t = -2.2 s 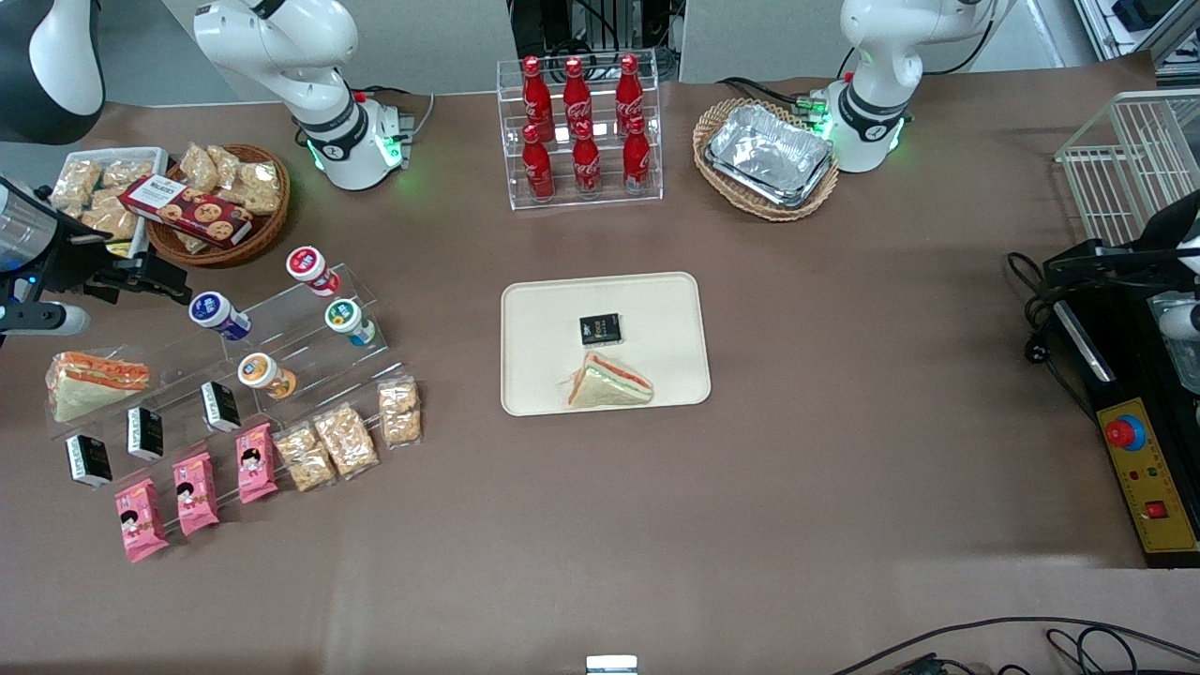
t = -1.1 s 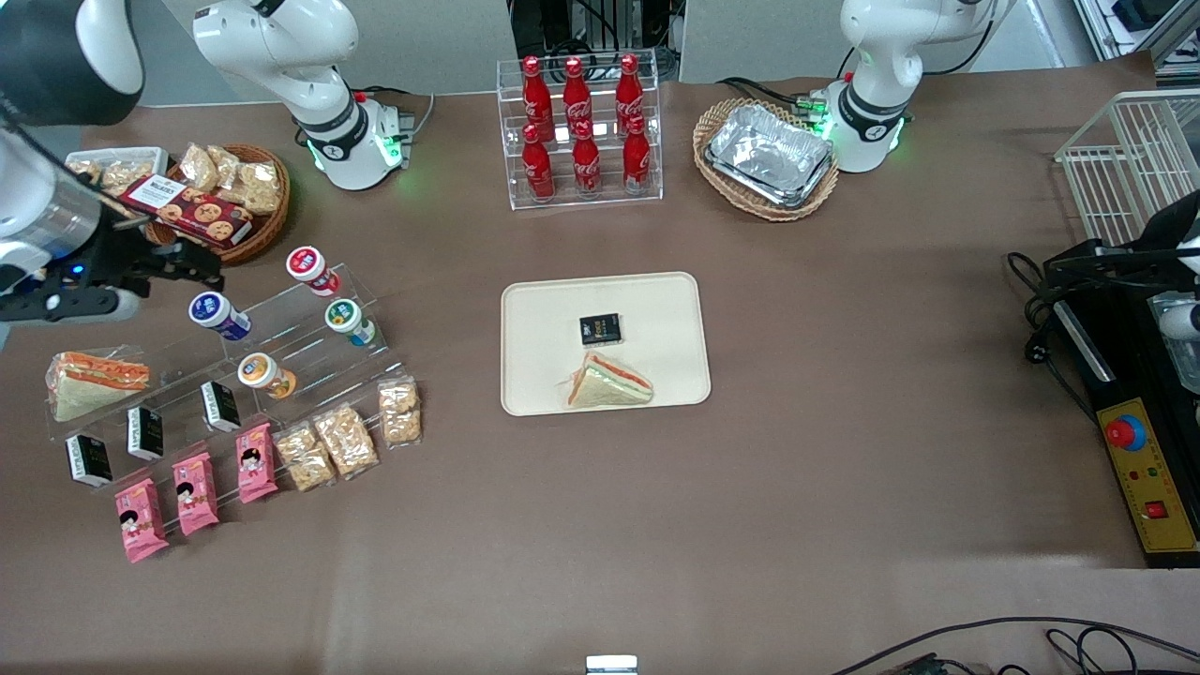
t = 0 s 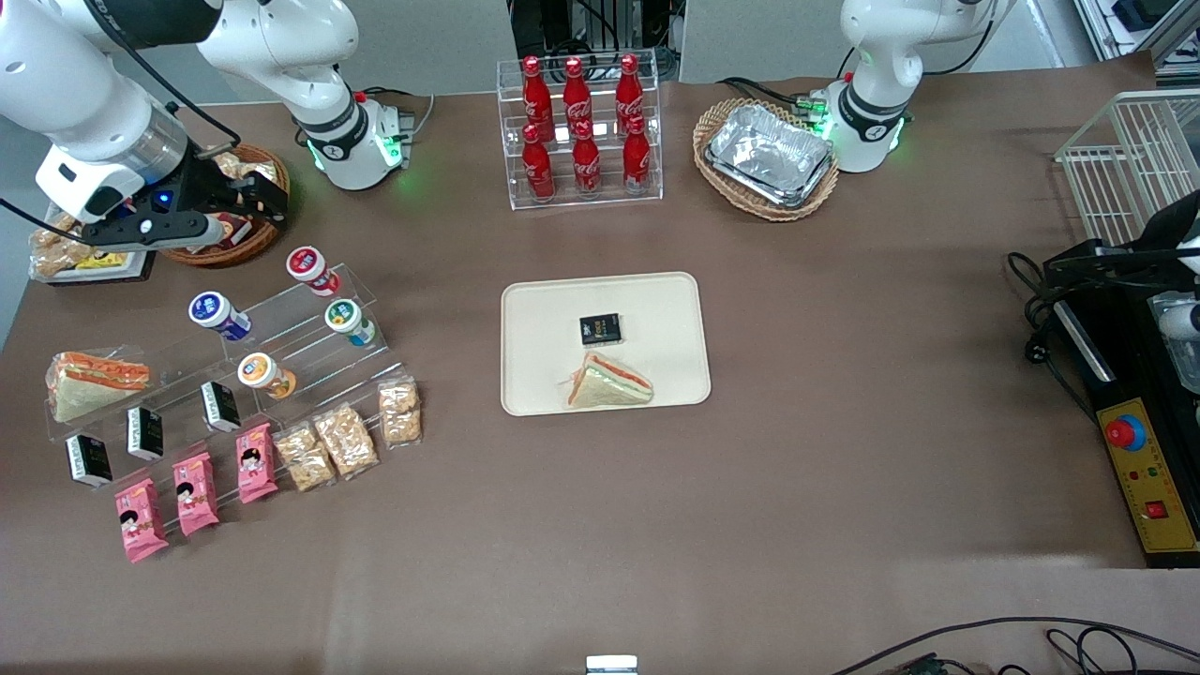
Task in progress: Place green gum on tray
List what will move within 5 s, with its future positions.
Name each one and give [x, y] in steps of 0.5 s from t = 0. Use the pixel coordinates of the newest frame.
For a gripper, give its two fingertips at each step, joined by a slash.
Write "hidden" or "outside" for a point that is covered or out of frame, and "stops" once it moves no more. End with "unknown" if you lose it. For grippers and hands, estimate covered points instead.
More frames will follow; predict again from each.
green-lidded gum bottle: [349, 321] [349, 321] [349, 321] [349, 321] [349, 321] [349, 321] [349, 321] [349, 321] [349, 321] [320, 307] [313, 278]
gripper: [217, 233]/[282, 226] [245, 258]/[306, 252] [293, 304]/[348, 297] [317, 329]/[368, 323] [321, 329]/[371, 324] [322, 328]/[372, 323] [324, 327]/[372, 322] [333, 327]/[368, 323] [335, 327]/[366, 323] [304, 314]/[337, 309] [274, 274]/[311, 269]

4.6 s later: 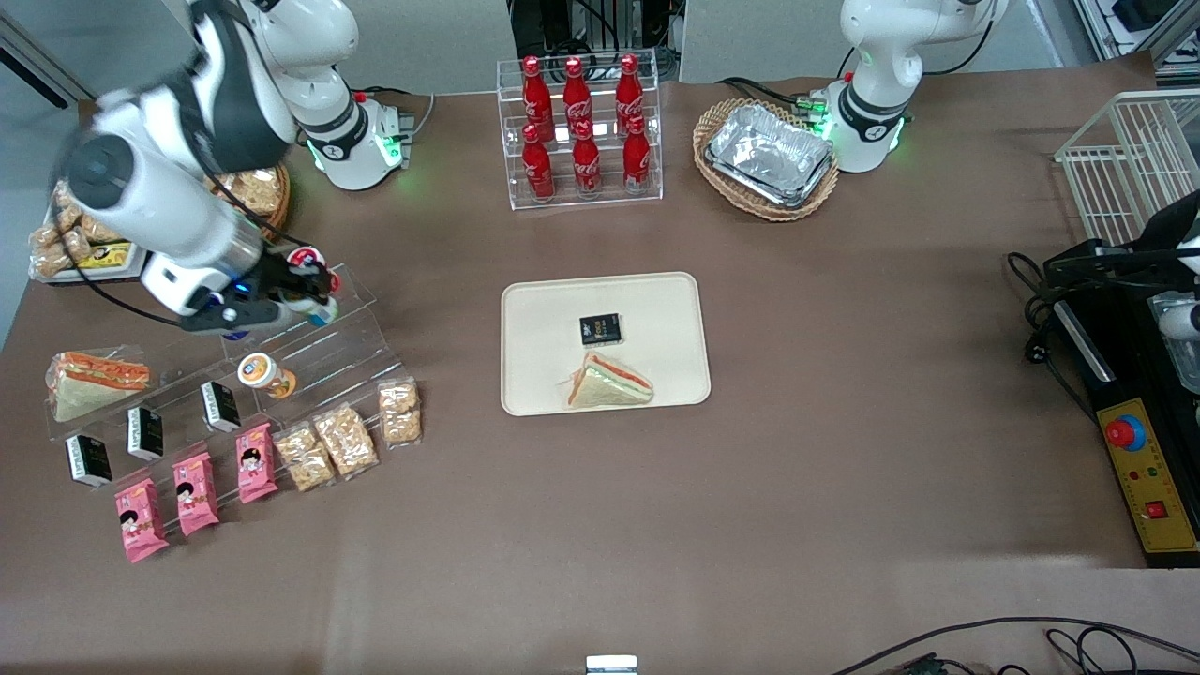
green-lidded gum bottle: [313, 304] [316, 274] [403, 279] [490, 283] [526, 294] stops
gripper: [291, 305]/[326, 301] [292, 268]/[330, 264] [436, 231]/[472, 232] [494, 273]/[526, 276] [509, 300]/[538, 302] [516, 303]/[544, 304] [517, 303]/[544, 304] [517, 303]/[545, 304] [508, 301]/[552, 304] [506, 306]/[551, 309] [454, 296]/[509, 305]

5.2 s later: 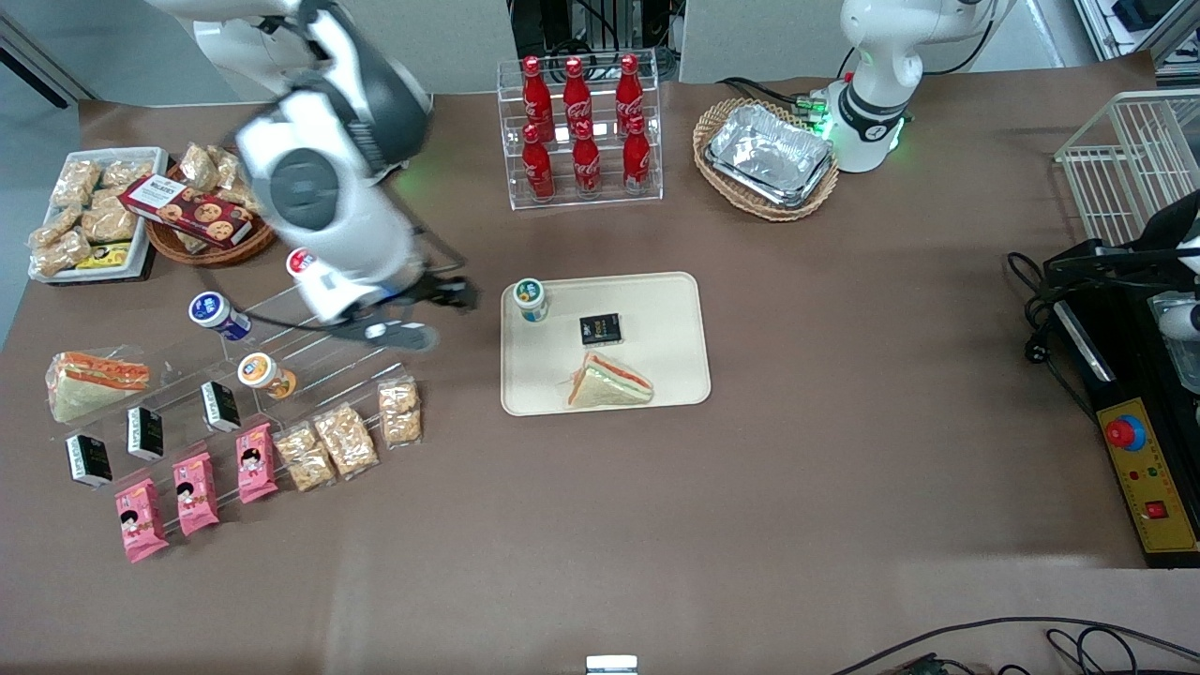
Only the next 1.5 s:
gripper: [401, 301]/[460, 309] [244, 308]/[309, 312] [126, 297]/[193, 298] [102, 286]/[169, 286]

